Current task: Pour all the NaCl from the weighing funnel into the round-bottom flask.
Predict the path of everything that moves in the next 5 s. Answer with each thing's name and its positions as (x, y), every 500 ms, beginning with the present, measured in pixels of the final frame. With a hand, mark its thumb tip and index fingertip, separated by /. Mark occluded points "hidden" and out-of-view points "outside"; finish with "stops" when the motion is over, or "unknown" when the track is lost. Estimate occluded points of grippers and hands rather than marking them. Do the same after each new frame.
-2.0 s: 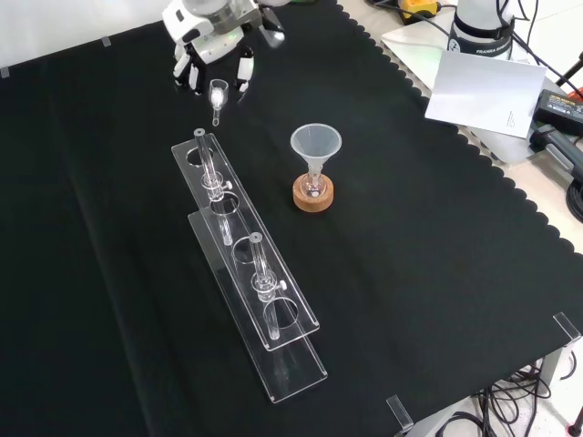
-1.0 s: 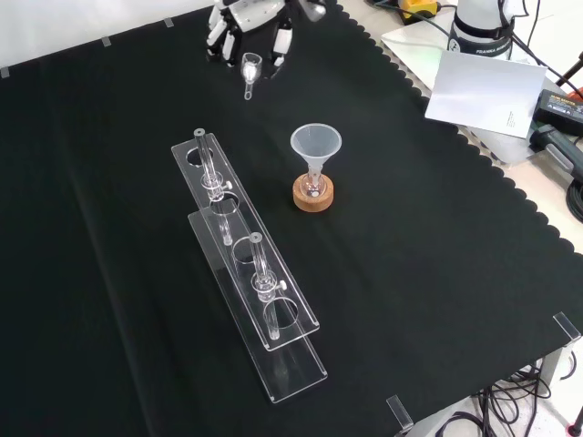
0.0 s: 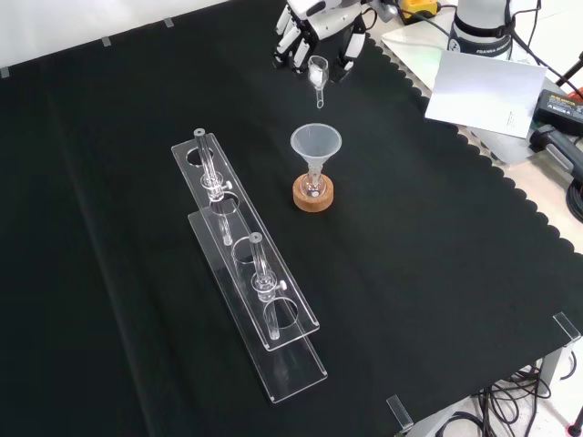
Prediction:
glass weighing funnel: (319, 77) (318, 86) (313, 92) (313, 93) (313, 94) (313, 95) (314, 96) (314, 97) (314, 98) (315, 100) (312, 96)
five-fingered robot hand: (336, 78)/(301, 71) (336, 86)/(300, 82) (332, 90)/(296, 89) (331, 90)/(296, 90) (331, 91)/(295, 92) (331, 92)/(295, 94) (331, 92)/(294, 95) (331, 93)/(294, 96) (331, 93)/(294, 96) (332, 95)/(295, 98) (328, 90)/(291, 94)

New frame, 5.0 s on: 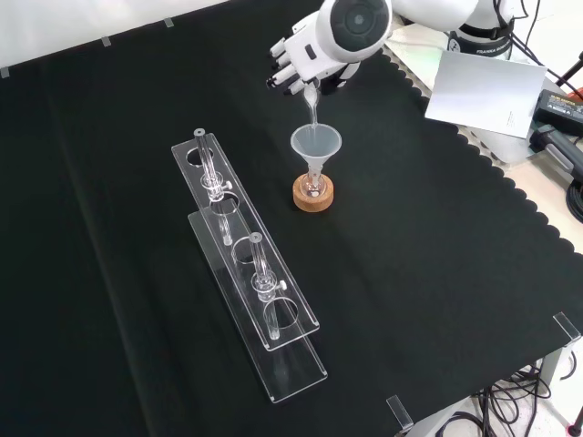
glass weighing funnel: (312, 96) (296, 77) (283, 59) (299, 77) (309, 89) (310, 92) (314, 96) (317, 103) (319, 103) (321, 100) (315, 98)
five-fingered robot hand: (328, 90)/(291, 94) (315, 71)/(279, 73) (303, 54)/(265, 53) (320, 74)/(281, 73) (328, 87)/(290, 84) (330, 89)/(292, 87) (333, 93)/(295, 93) (336, 96)/(298, 100) (337, 96)/(300, 101) (339, 92)/(301, 97) (333, 89)/(295, 95)

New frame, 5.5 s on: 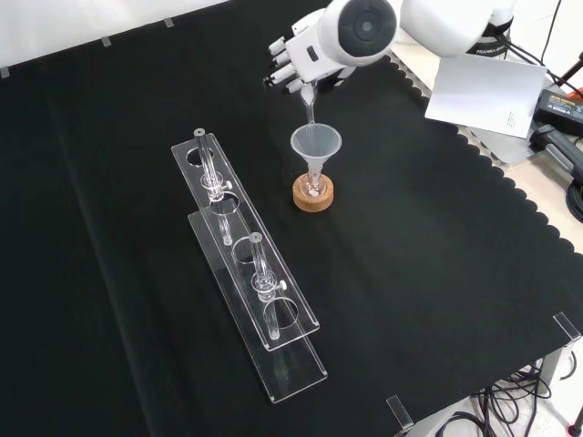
glass weighing funnel: (309, 96) (312, 100) (314, 103) (315, 106) (317, 110) (318, 114) (317, 115) (315, 115) (312, 107) (309, 96) (303, 83)
five-fingered robot hand: (326, 86)/(289, 92) (328, 89)/(292, 96) (330, 91)/(296, 99) (330, 93)/(298, 104) (331, 96)/(300, 109) (331, 99)/(302, 114) (330, 100)/(302, 116) (329, 99)/(301, 116) (327, 93)/(296, 106) (324, 85)/(291, 95) (323, 76)/(283, 77)

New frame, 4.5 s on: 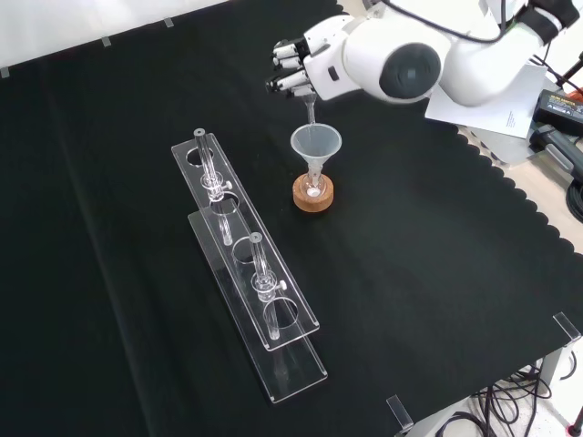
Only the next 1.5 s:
glass weighing funnel: (309, 96) (303, 83) (295, 72) (282, 66)
five-fingered robot hand: (324, 85)/(291, 95) (323, 76)/(283, 77) (315, 69)/(275, 66) (303, 65)/(263, 59)

